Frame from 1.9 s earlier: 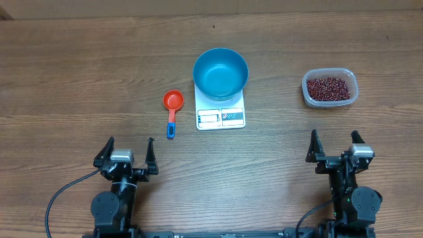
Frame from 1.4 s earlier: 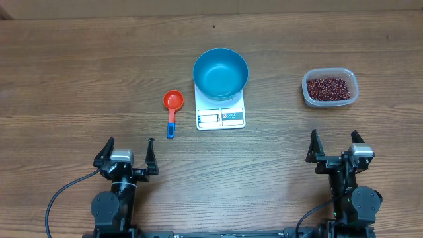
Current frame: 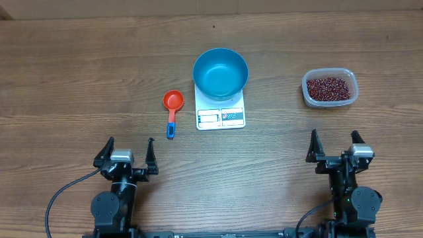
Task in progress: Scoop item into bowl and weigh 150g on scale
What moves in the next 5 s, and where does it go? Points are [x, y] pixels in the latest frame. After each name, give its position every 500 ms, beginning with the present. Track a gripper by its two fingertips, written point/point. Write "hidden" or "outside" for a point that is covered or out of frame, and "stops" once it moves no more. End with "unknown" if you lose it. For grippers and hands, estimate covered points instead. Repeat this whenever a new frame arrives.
robot's left gripper: [114, 138]/[150, 140] [114, 138]/[150, 140] [114, 140]/[150, 141] [107, 143]/[145, 143] [104, 138]/[143, 138] [104, 114]/[142, 115] [112, 102]/[148, 103] [122, 101]/[154, 103] [128, 95]/[159, 96] [142, 97]/[171, 101] [146, 99]/[174, 103]

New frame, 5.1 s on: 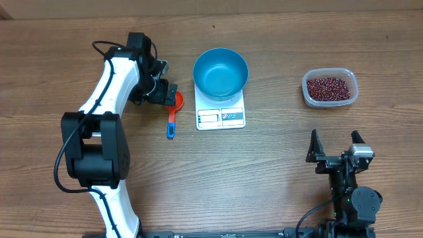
robot's left gripper: [146, 99]/[174, 102] [146, 97]/[174, 101] [146, 96]/[174, 100] [146, 100]/[173, 104] [147, 97]/[174, 101] [146, 95]/[173, 99] [146, 96]/[173, 101] [146, 97]/[173, 102] [147, 96]/[172, 101] [152, 98]/[167, 100] [157, 99]/[163, 100]

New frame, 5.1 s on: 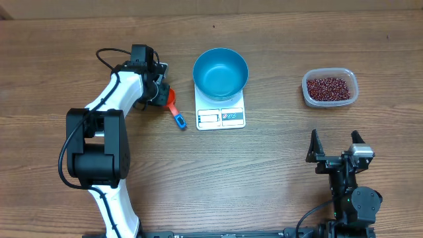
red measuring scoop with blue handle tip: [172, 106] [169, 111] [168, 107] [166, 97] [167, 94] [168, 95] [168, 96] [169, 96] [171, 96] [187, 95] [222, 93]
robot's left gripper: [158, 99]/[163, 99] [160, 99]/[160, 99] [159, 105]/[159, 105] [150, 79]/[150, 79] [149, 89]/[150, 89] [149, 93]/[149, 93] [149, 94]/[149, 94] [149, 95]/[149, 95] [152, 97]/[152, 97] [171, 99]/[171, 99] [206, 97]/[206, 97]
robot's right gripper: [315, 131]/[352, 132] [315, 131]/[352, 132] [315, 131]/[352, 132] [315, 131]/[352, 132] [315, 131]/[352, 132] [315, 131]/[352, 132] [308, 132]/[341, 131] [309, 127]/[338, 124] [293, 103]/[315, 101] [279, 97]/[286, 98] [262, 101]/[269, 105]

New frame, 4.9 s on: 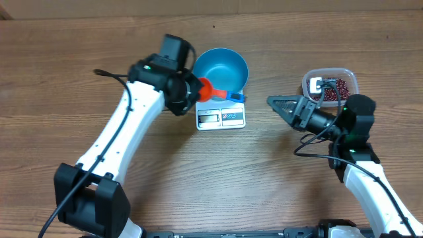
red measuring scoop with blue handle tip: [216, 93] [246, 97] [249, 99] [250, 99] [251, 99] [253, 101] [255, 103] [264, 102] [272, 102] [273, 101] [287, 98]
robot's left gripper: [198, 98]/[198, 98] [225, 99]/[225, 99] [229, 101]/[229, 101] [229, 101]/[229, 101] [216, 114]/[240, 90] [217, 111]/[244, 91] [214, 106]/[247, 98] [208, 118]/[227, 123] [216, 118]/[216, 118] [218, 126]/[218, 126] [220, 126]/[220, 126]
robot's right gripper: [267, 100]/[273, 104] [257, 99]/[264, 104] [260, 100]/[263, 102] [261, 100]/[262, 101] [261, 101]/[261, 101] [262, 102]/[262, 102] [264, 104]/[264, 104] [273, 104]/[273, 104] [282, 104]/[282, 104] [282, 104]/[282, 104] [299, 99]/[299, 99]

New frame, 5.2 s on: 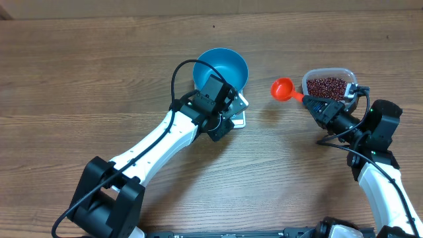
robot's left gripper: [223, 122]/[223, 122] [219, 125]/[219, 125] [221, 113]/[221, 113] [222, 114]/[222, 114] [224, 114]/[224, 114] stops

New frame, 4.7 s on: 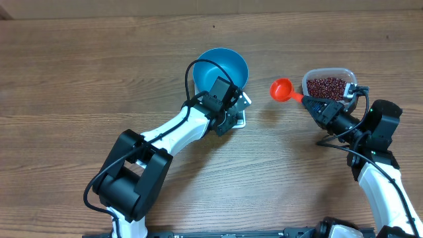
robot's left gripper: [226, 116]/[226, 116] [226, 116]/[226, 116] [223, 117]/[223, 117] [197, 89]/[223, 113] [176, 92]/[210, 106] stops

